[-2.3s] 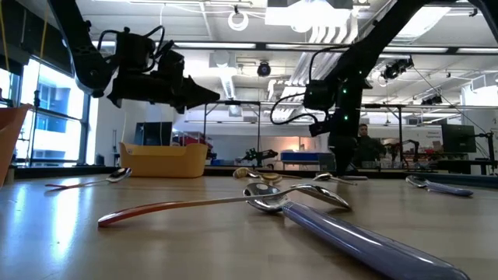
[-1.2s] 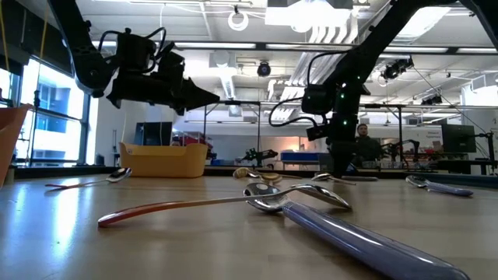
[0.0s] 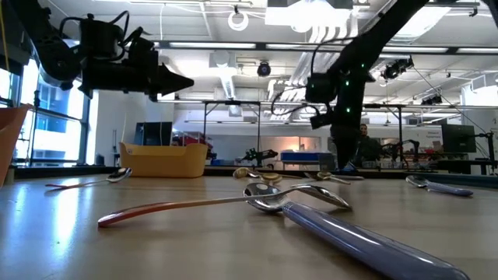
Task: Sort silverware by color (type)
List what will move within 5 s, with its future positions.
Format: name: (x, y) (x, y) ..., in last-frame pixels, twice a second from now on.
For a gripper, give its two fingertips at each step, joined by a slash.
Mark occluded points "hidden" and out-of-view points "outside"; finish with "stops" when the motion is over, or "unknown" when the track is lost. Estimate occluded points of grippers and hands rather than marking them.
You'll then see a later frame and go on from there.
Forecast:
gray-handled spoon: (335, 177) (336, 176) (336, 175) (322, 160) (288, 124) (259, 86) (237, 49) (229, 33) (227, 28) (215, 50) (170, 112)
robot's left gripper: (194, 82)/(194, 82) (194, 82)/(194, 82) (194, 83)/(194, 83) (194, 83)/(194, 83) (194, 78)/(194, 78) (194, 73)/(194, 73) (209, 45)/(208, 41) (219, 20)/(215, 10) (230, 13)/(228, 8) (220, 29)/(220, 28) (174, 108)/(174, 108)
robot's right gripper: (341, 169)/(342, 167) (344, 180)/(344, 177) (345, 181)/(344, 179) (345, 167)/(345, 167) (313, 133)/(314, 133) (260, 89)/(261, 89) (241, 60)/(241, 60) (232, 39)/(232, 40) (232, 38)/(232, 39) (236, 49)/(238, 52) (243, 66)/(245, 69)

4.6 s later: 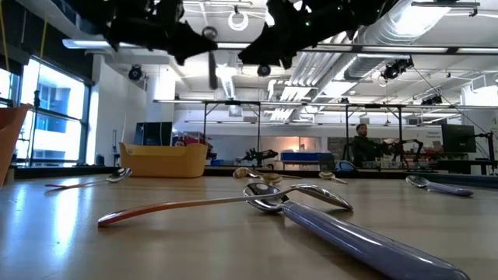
gray-handled spoon: (212, 58) (160, 126) (154, 150) hidden hidden hidden hidden hidden hidden hidden hidden
gold spoon: (264, 174) (264, 174) (264, 174) (264, 174) (264, 174) (264, 174) (264, 174) (265, 174) (276, 152) (339, 95) (438, 51)
robot's left gripper: (217, 46)/(217, 45) (170, 121)/(170, 121) (169, 149)/(169, 150) (177, 137)/(179, 139) (201, 99)/(204, 98) (205, 76)/(205, 73) (204, 82)/(204, 79) (202, 84)/(202, 82) (202, 76)/(202, 73) stops
robot's right gripper: (240, 57)/(242, 61) (242, 64)/(244, 67) (242, 62)/(244, 66) (282, 97)/(282, 99) (312, 134)/(312, 134) (299, 149)/(306, 151) (280, 167)/(284, 165) (278, 181)/(280, 180) (280, 152)/(280, 152) (314, 93)/(315, 93) outside

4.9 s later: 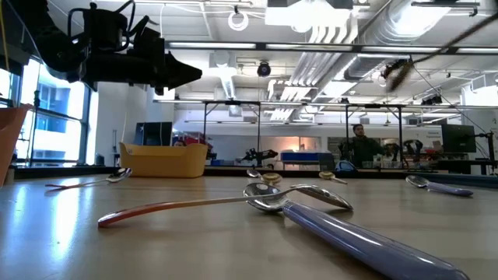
robot's left gripper: (201, 75)/(202, 73) (201, 80)/(202, 77) (201, 81)/(202, 78) (201, 90)/(201, 88) (200, 97)/(200, 94) (201, 93)/(201, 90) (204, 89)/(203, 86) (211, 90)/(210, 88) (203, 111)/(203, 110) (203, 82)/(203, 82) (205, 109)/(203, 105)
robot's right gripper: outside outside outside outside outside outside (431, 53)/(431, 53) (300, 99)/(300, 99) (306, 96)/(306, 96) (294, 67)/(294, 67) (295, 74)/(295, 74)

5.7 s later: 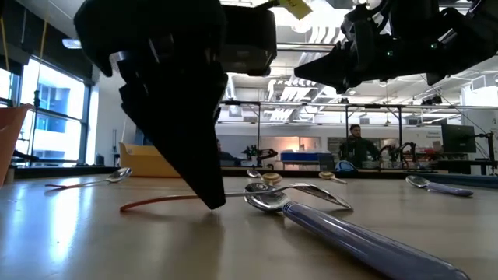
red-handled spoon: (237, 197) (245, 167) (260, 122) hidden hidden (6, 129) hidden hidden hidden hidden hidden
orange basket: (8, 145) (8, 145) (8, 145) (10, 147) (15, 151) (19, 155) (22, 155) stops
robot's left gripper: (217, 200)/(219, 205) (209, 208)/(208, 208) (201, 57)/(201, 57) outside outside outside outside outside (203, 49)/(203, 48) (250, 82)/(250, 81) (231, 105)/(231, 105)
robot's right gripper: (295, 73)/(295, 73) (295, 73)/(295, 73) (295, 74)/(295, 74) (296, 78)/(296, 78) (296, 78)/(296, 78) (296, 78)/(296, 78) (296, 78)/(296, 78) (297, 78)/(297, 78) (316, 77)/(316, 77) (329, 111)/(329, 111) (405, 152)/(411, 153)

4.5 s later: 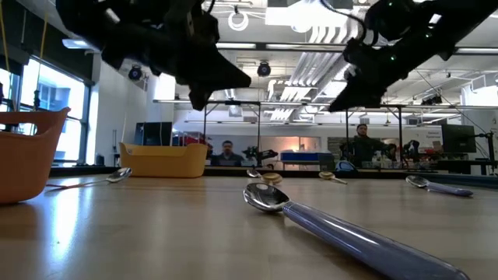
lavender-handled spoon: (439, 187) (439, 187) (439, 187) (439, 187) (439, 187) (439, 187) (439, 187) (439, 187) (439, 187) (439, 187) (406, 173)
robot's left gripper: (250, 82)/(250, 81) (231, 105)/(231, 105) (227, 109)/(227, 109) (226, 108)/(226, 108) (225, 104)/(225, 104) (228, 96)/(228, 96) (228, 96)/(228, 95) (228, 96)/(228, 96) (227, 96)/(227, 96) (227, 95)/(227, 95) (232, 88)/(232, 87)
robot's right gripper: (329, 111)/(329, 111) (405, 152)/(411, 153) (398, 150)/(407, 155) (400, 160)/(412, 165) (423, 163)/(436, 167) (441, 152)/(454, 154) (421, 134)/(441, 137) (425, 142)/(449, 143) (426, 170)/(452, 165) (423, 198)/(444, 196) (393, 174)/(395, 174)

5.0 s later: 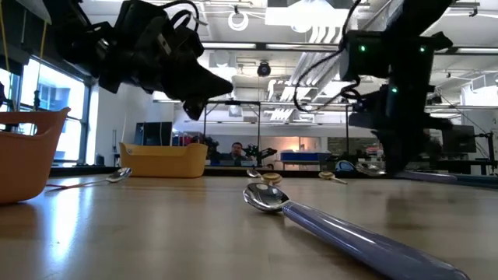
lavender-handled spoon: (406, 173) (292, 105) (280, 63) (272, 59) (279, 92) (338, 172) (351, 188) (352, 188) (352, 188) (348, 188) (318, 176)
robot's left gripper: (232, 88)/(232, 87) (246, 83)/(245, 74) (255, 64)/(258, 52) (272, 61)/(277, 50) (276, 62)/(280, 53) (269, 90)/(269, 90) (261, 94)/(262, 94) (242, 112)/(242, 112) (242, 113)/(242, 113) (243, 110)/(243, 110) (236, 95)/(236, 95)
robot's right gripper: (393, 174)/(395, 174) (287, 103)/(288, 103) (277, 57)/(277, 57) (272, 48)/(273, 49) (270, 40)/(270, 41) (284, 64)/(284, 65) (361, 155)/(354, 154) (357, 166)/(342, 163) (368, 194)/(349, 188) (348, 194)/(345, 193) (300, 178)/(300, 178)

